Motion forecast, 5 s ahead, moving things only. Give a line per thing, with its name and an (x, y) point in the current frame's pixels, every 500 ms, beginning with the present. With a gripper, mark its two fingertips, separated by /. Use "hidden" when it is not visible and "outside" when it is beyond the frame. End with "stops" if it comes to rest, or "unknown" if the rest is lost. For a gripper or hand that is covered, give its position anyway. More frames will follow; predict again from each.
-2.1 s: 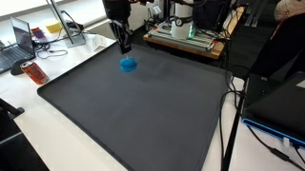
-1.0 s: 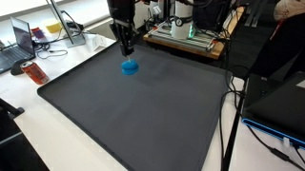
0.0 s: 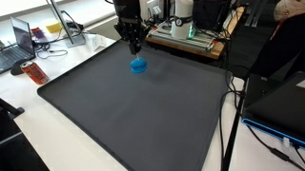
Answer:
blue play dough lump: (139, 66) (135, 63) (132, 60) (133, 61) (139, 64) (137, 64) (137, 63) (127, 63) (124, 65) (126, 68) (128, 70)
thin wooden stick: (138, 57) (134, 54) (131, 51) (132, 52) (137, 55) (135, 54) (135, 54) (125, 54) (123, 56) (124, 58) (126, 59)
gripper: (135, 51)/(137, 52) (131, 47)/(134, 47) (128, 45)/(130, 46) (129, 47)/(132, 47) (134, 49)/(136, 49) (135, 48)/(138, 48) (127, 47)/(130, 48) (120, 48)/(122, 48) (122, 49)/(124, 50) (124, 52)/(126, 53) (120, 53)/(122, 54)

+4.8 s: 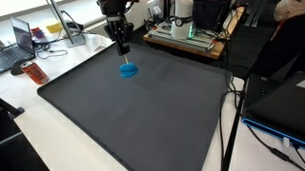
blue play dough lump: (128, 70) (128, 69) (129, 76) (131, 81) stops
thin wooden stick: (126, 59) (126, 58) (125, 55) (125, 52) (125, 50) (124, 47) (120, 60) (118, 71) (120, 79) (122, 83) hidden
gripper: (123, 53)/(126, 54) (124, 52)/(125, 53) (126, 48)/(128, 49) (122, 43)/(124, 45) (122, 41)/(124, 43) (120, 36)/(122, 38) (116, 52)/(118, 54) (113, 64)/(114, 66) (113, 74)/(115, 76) (119, 80)/(121, 83) (122, 80)/(124, 83)

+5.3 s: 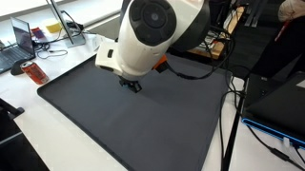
thin wooden stick: hidden hidden hidden hidden (118, 72) (114, 65) (111, 60) (108, 61) (108, 65) (108, 68) (109, 72)
gripper: (124, 81)/(125, 83) (125, 83)/(127, 85) (124, 81)/(125, 84) (117, 73)/(119, 75) (112, 65)/(114, 67) (107, 58)/(108, 59) (104, 53)/(105, 53) (102, 54)/(103, 54) (101, 58)/(102, 58) (105, 62)/(105, 61) (106, 65)/(106, 65)

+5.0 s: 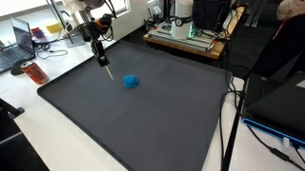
thin wooden stick: (109, 72) (114, 69) (119, 66) (124, 64) (129, 63) (131, 59) (133, 55) (134, 55) (134, 62) (133, 69) (132, 73)
gripper: (106, 65)/(106, 65) (108, 65)/(109, 64) (114, 59)/(115, 58) (123, 57)/(124, 57) (127, 55)/(128, 55) (129, 51)/(130, 52) (132, 42)/(134, 43) (131, 47)/(132, 48) (128, 56)/(129, 57) (128, 62)/(129, 63) (130, 67)/(131, 68)

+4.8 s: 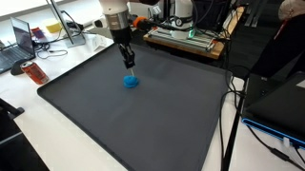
thin wooden stick: (132, 73) (132, 74) (133, 70) (133, 65) (133, 59) (137, 58) (140, 62) (140, 66) hidden hidden hidden
gripper: (129, 65)/(130, 67) (130, 68)/(131, 69) (131, 64)/(132, 66) (129, 55)/(130, 56) (129, 51)/(131, 53) (137, 50)/(138, 52) (141, 56)/(142, 58) (141, 63)/(142, 65) (137, 71)/(138, 74) (136, 78)/(137, 81) (129, 79)/(131, 81)

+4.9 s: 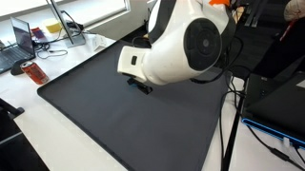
thin wooden stick: hidden hidden (131, 80) (123, 74) (116, 71) (111, 68) (109, 68) (112, 66) (119, 61) (125, 58) (131, 56)
gripper: (131, 79)/(132, 82) (126, 77)/(128, 79) (123, 74)/(125, 76) (116, 69)/(118, 71) (109, 65)/(110, 67) (104, 63)/(105, 64) (102, 63)/(102, 63) (106, 61)/(107, 61) (114, 55)/(115, 54) (121, 53)/(122, 52) (127, 50)/(128, 50)

